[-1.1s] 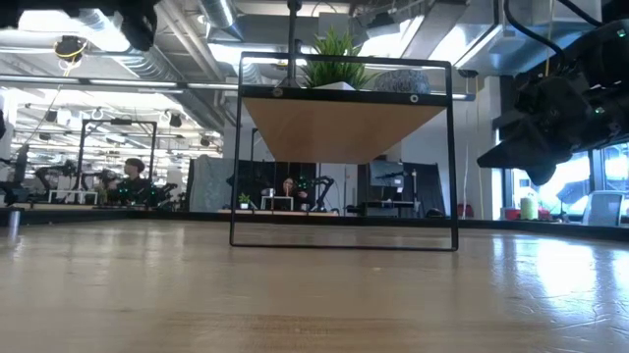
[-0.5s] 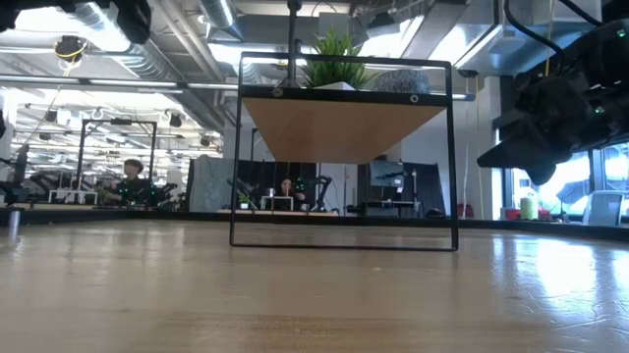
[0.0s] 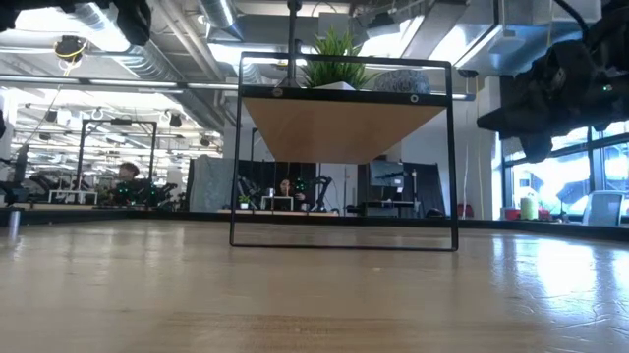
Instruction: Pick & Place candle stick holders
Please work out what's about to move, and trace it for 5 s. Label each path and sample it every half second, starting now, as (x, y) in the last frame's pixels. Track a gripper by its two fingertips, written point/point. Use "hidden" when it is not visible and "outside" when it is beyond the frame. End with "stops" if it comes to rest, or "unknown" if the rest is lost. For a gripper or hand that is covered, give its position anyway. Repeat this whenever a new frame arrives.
robot's left gripper: outside outside outside (175, 2)/(175, 2) (172, 6)/(172, 6) (156, 9)/(156, 9) (157, 23)/(157, 23) (163, 47)/(163, 47) (163, 83)/(163, 83) stops
robot's right gripper: (475, 121)/(475, 121) (478, 105)/(478, 105) stops

